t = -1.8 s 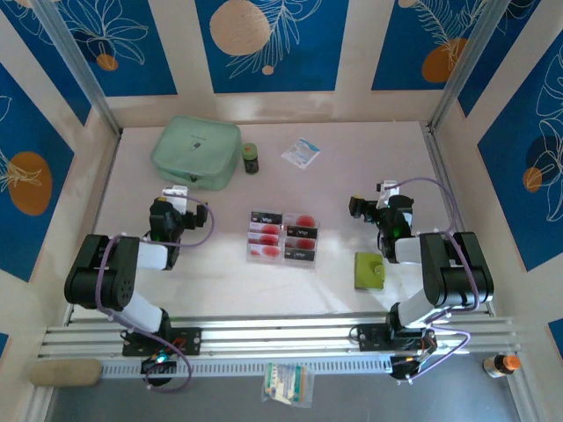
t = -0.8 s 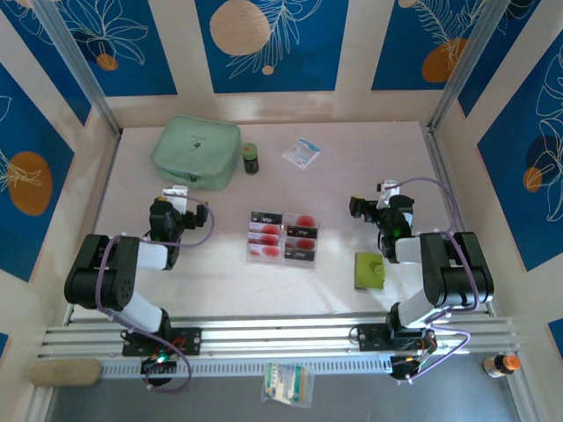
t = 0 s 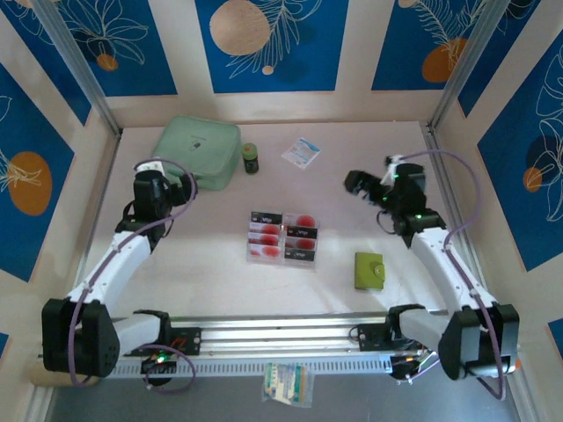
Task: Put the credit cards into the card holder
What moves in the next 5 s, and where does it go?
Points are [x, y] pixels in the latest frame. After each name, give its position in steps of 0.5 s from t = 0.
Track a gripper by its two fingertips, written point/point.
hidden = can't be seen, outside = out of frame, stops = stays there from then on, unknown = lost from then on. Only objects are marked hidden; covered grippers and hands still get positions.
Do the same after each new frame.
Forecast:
clear stand with credit cards: [282, 238] [282, 238] [283, 237] [290, 230] [305, 216] [321, 202] [328, 196] stops
green card holder wallet: [369, 271] [369, 271] [369, 271] [369, 271] [369, 271] [369, 271] [369, 271] [369, 271] [355, 267] [348, 267] [345, 266]
robot's left gripper: [157, 188]/[187, 179] [192, 238]/[223, 238] [201, 244]/[231, 247] [217, 233]/[247, 236] [250, 205]/[279, 208] [253, 201]/[282, 206] [235, 201]/[265, 204] [229, 224]/[259, 223] [231, 221]/[261, 219] [231, 222]/[260, 221] [236, 225]/[265, 224]
robot's right gripper: [351, 177]/[375, 187] [299, 254]/[325, 250] [310, 264]/[337, 258] [324, 243]/[351, 243] [337, 217]/[363, 221] [342, 217]/[369, 222] [366, 222]/[390, 236] [369, 252]/[389, 272] [355, 252]/[373, 271] [346, 251]/[365, 267] [351, 271]/[362, 281]

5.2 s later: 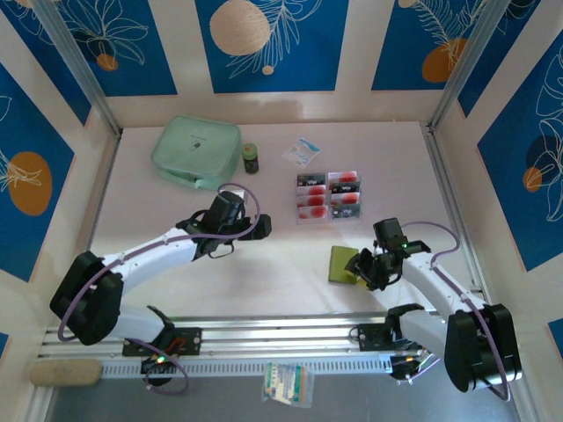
green card holder wallet: [344, 266] [340, 262] [317, 269] [294, 277] [293, 277] [292, 276] [292, 276] [292, 277] [292, 277] [291, 276] [287, 237]
robot's left gripper: [237, 225]/[265, 223] [237, 225]/[266, 222] [228, 227]/[256, 221] [244, 215]/[266, 204] [235, 214]/[258, 203] [225, 238]/[253, 236] [249, 243]/[277, 252] [253, 254]/[280, 268] [250, 260]/[277, 274] [250, 260]/[277, 273] [238, 222]/[268, 222]
robot's right gripper: [349, 272]/[359, 281] [351, 276]/[352, 277] [335, 258]/[335, 258] [306, 221]/[306, 221] [307, 259]/[313, 261] [303, 280]/[315, 284] [304, 281]/[315, 286] [305, 279]/[314, 283] [301, 278]/[309, 282] [303, 281]/[303, 281] [298, 242]/[298, 242]

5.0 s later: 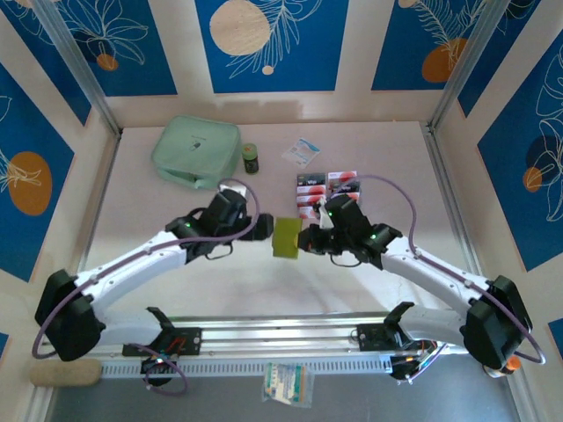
green card holder wallet: [287, 237] [289, 220] [287, 219] [287, 220] [286, 219] [282, 215] [279, 206] [288, 200] stops
robot's left gripper: [237, 223]/[268, 224] [259, 202]/[285, 195] [265, 208]/[289, 196] [262, 216]/[284, 201] [270, 214]/[288, 199] [282, 206]/[283, 205] [268, 197]/[268, 197] [279, 190]/[280, 190] stops
robot's right gripper: [298, 243]/[298, 243] [298, 225]/[298, 225] [296, 225]/[296, 225] [295, 225]/[295, 225] [295, 224]/[295, 224] [292, 225]/[294, 223] [330, 194]/[347, 193] [304, 207]/[318, 207] [304, 200]/[319, 200] [297, 193]/[310, 188] [305, 188]/[305, 188]

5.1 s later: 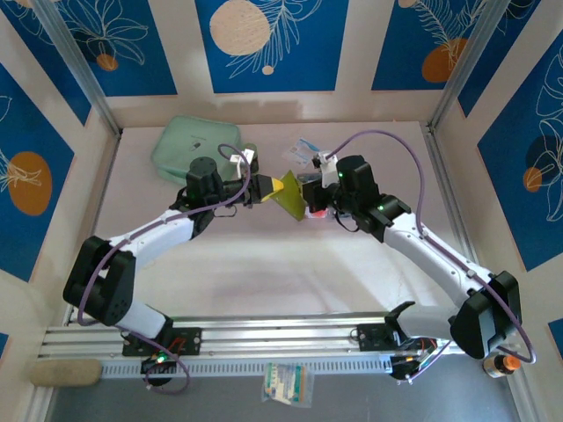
green card holder wallet: [289, 195] [293, 193] [296, 183] [294, 180] [289, 182] [284, 184] [277, 187] [273, 191] [268, 193] [260, 192] [256, 197]
robot's left gripper: [281, 186]/[281, 186] [282, 186]/[282, 186] [283, 176]/[283, 175] [282, 168]/[282, 168] [276, 174]/[274, 161] [252, 189]/[262, 175] [249, 197]/[265, 184] [252, 191]/[263, 181] [253, 185]/[260, 179] [246, 182]/[247, 181] [249, 183]/[250, 182]
robot's right gripper: [306, 186]/[306, 186] [332, 183]/[336, 183] [315, 185]/[326, 194] [308, 180]/[312, 187] [310, 177]/[310, 177] [299, 189]/[299, 189] [290, 197]/[290, 197] [284, 199]/[284, 199] [279, 202]/[279, 202] [280, 197]/[286, 208] [282, 194]/[297, 198]

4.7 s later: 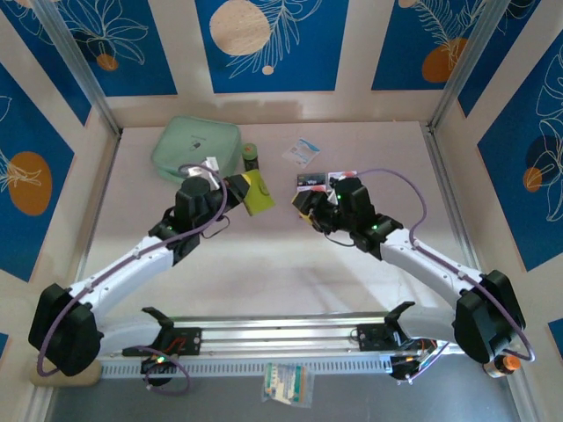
green card holder wallet: [256, 192] [256, 201] [255, 203] [253, 204] [252, 207] [251, 206] [247, 179] [252, 174] [255, 187] [254, 190] [254, 192]
robot's left gripper: [245, 180]/[246, 179] [249, 187]/[251, 186] [250, 189]/[251, 188] [250, 190]/[252, 189] [251, 191]/[252, 191] [252, 194]/[253, 192] [249, 175]/[250, 174] [244, 156]/[245, 154] [248, 172]/[249, 171] [248, 176]/[249, 175] [249, 177]/[251, 176]
robot's right gripper: [293, 202]/[302, 211] [270, 197]/[287, 197] [263, 200]/[279, 199] [263, 201]/[270, 200] [264, 203]/[264, 203] [265, 204]/[265, 204] [288, 207]/[288, 207] [301, 214]/[301, 214] [283, 189]/[302, 191] [264, 192]/[285, 191] [260, 185]/[277, 185]

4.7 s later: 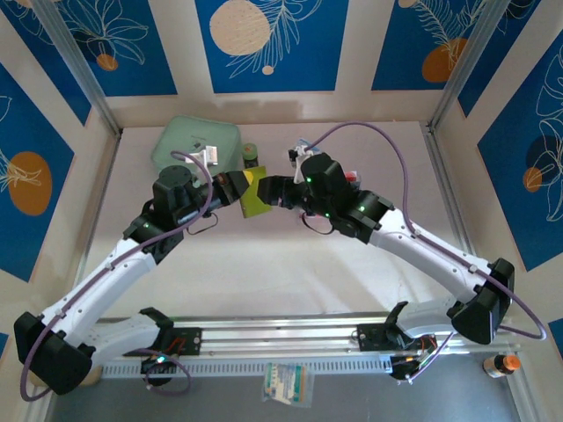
green card holder wallet: [254, 191] [254, 193] [253, 196] [253, 198] [252, 201] [251, 204] [258, 178] [260, 180] [262, 186] [265, 183] [267, 180]
robot's left gripper: [249, 176]/[250, 176] [250, 178]/[251, 177] [252, 180]/[253, 180] [252, 181]/[253, 180] [251, 187]/[253, 186] [252, 190]/[254, 188] [244, 145]/[244, 144] [251, 166]/[251, 165] [256, 175]/[256, 174] [256, 170]/[256, 169] [258, 166]/[257, 165]
robot's right gripper: [261, 185]/[281, 185] [266, 187]/[280, 188] [268, 192]/[279, 193] [262, 194]/[267, 195] [264, 199]/[264, 199] [266, 202]/[266, 202] [305, 235]/[305, 235] [306, 201]/[306, 201] [282, 196]/[297, 197] [281, 182]/[293, 184] [286, 175]/[295, 179]

